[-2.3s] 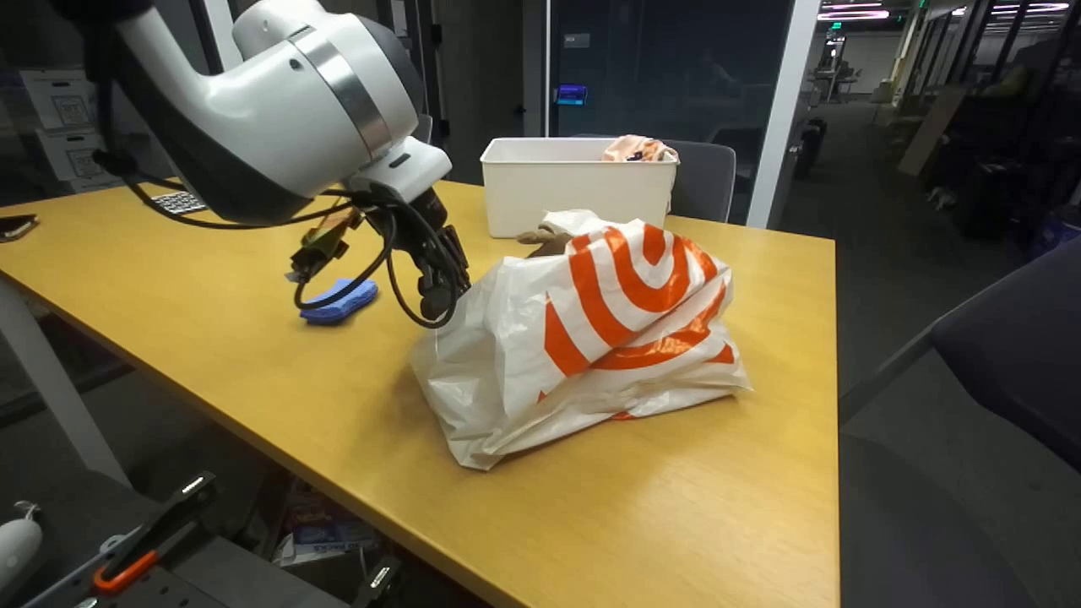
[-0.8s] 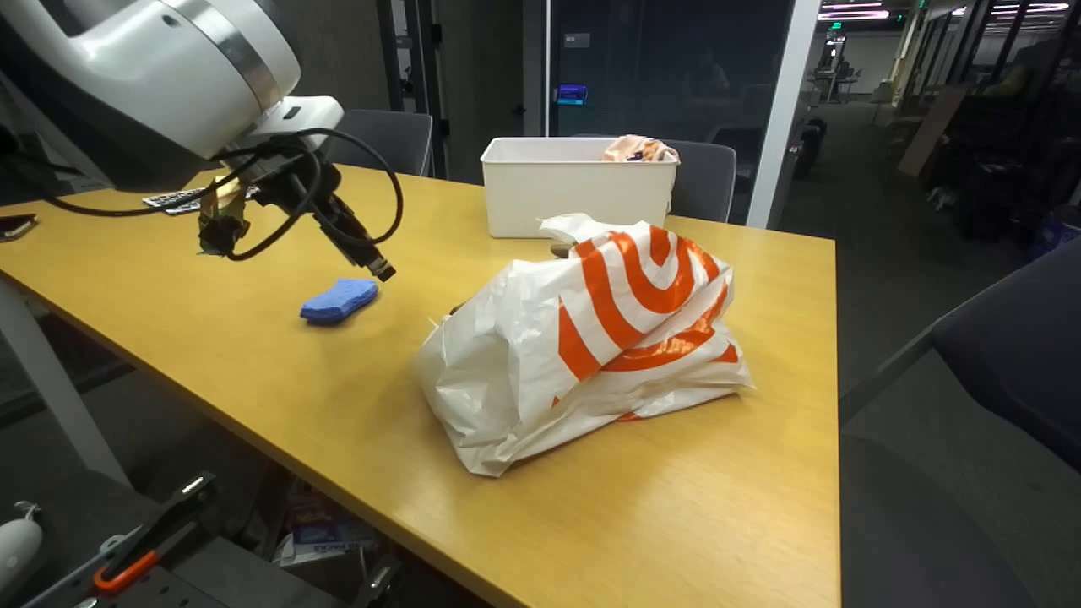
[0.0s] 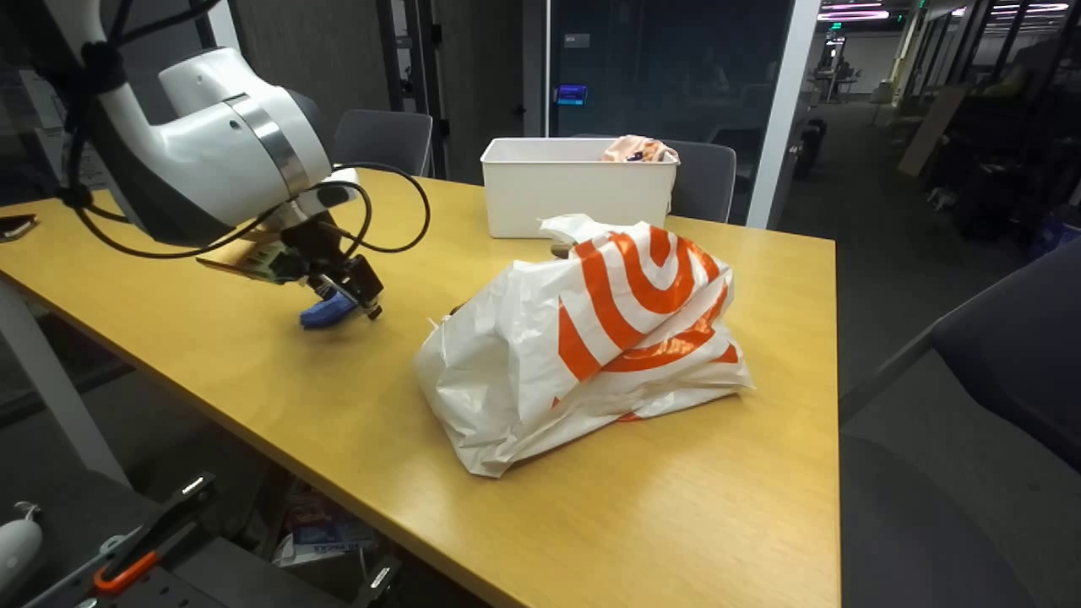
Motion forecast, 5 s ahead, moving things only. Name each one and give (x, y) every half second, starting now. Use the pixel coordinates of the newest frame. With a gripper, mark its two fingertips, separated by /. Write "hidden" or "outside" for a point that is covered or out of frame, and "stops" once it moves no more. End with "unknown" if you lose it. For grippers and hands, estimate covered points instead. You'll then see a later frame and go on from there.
blue sponge: (336, 306) (350, 294) (373, 274) (420, 245) (469, 256) (502, 266) (520, 265) hidden hidden (515, 292) (515, 292)
gripper: (374, 316)/(334, 305) (374, 305)/(351, 300) (382, 270)/(377, 269) (424, 237)/(420, 236) (475, 249)/(473, 247) (504, 262)/(503, 261) (521, 270)/(520, 269) (535, 306)/(533, 305) (535, 301)/(525, 296) (533, 273)/(518, 255) (496, 272)/(473, 247)

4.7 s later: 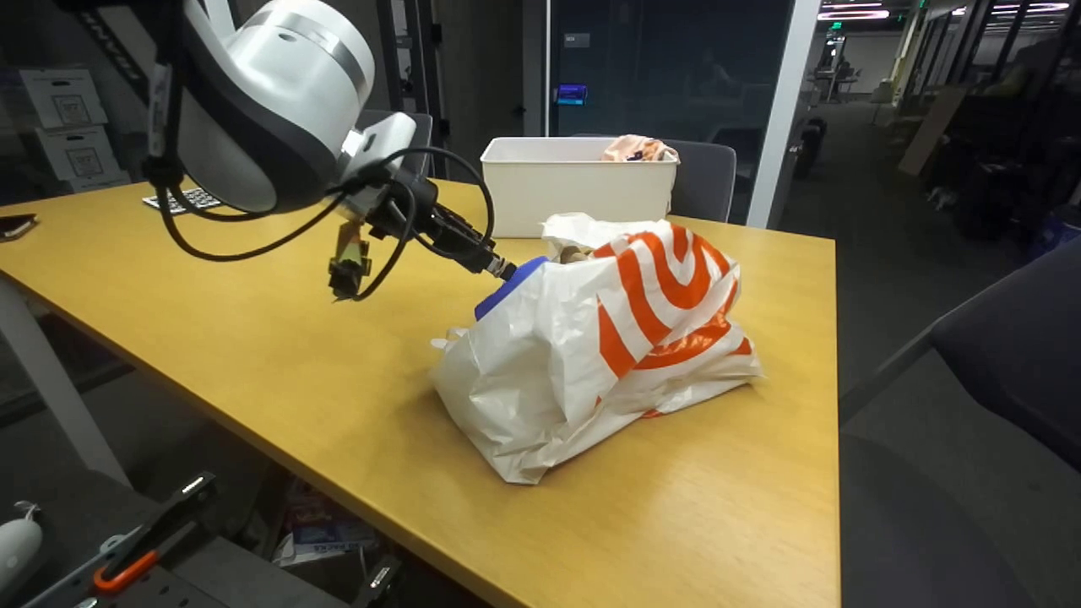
blue sponge: (515, 292) (515, 292) (515, 292) (529, 301) (534, 301) (534, 301) (529, 296) (469, 273) (432, 243) (453, 257) (450, 301)
white and orange plastic bag: (593, 341) (593, 341) (593, 341) (603, 345) (606, 345) (606, 345) (601, 339) (528, 315) (461, 284) (428, 267) (404, 269)
brown plush toy: (573, 274) (573, 274) (573, 274) (581, 275) (586, 277) (586, 277) (583, 274) (527, 254) (481, 236) (470, 252) (452, 277)
gripper: (511, 273)/(492, 250) (493, 270)/(466, 248) (508, 291)/(477, 273) (528, 308)/(496, 295) (528, 309)/(511, 302) (528, 309)/(526, 308) (518, 294)/(516, 292) (468, 257)/(466, 255) (419, 197)/(416, 195) (394, 109)/(391, 108) (385, 97)/(382, 95)

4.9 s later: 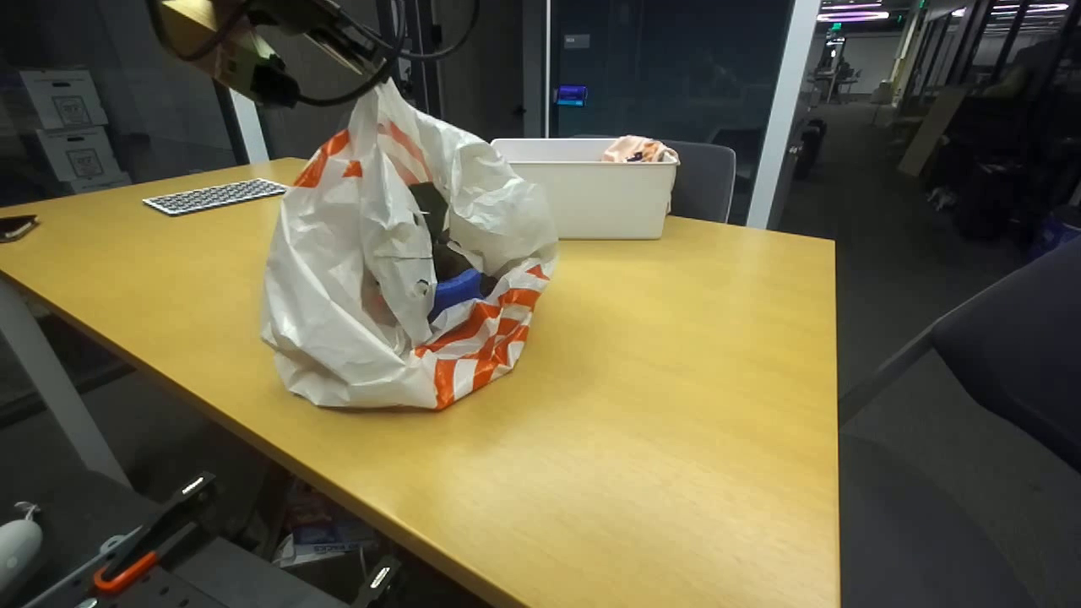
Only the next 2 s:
gripper: (385, 75)/(383, 73) (415, 160)/(410, 157) (494, 246)/(468, 236) (460, 214)/(431, 210) (359, 96)/(331, 92)

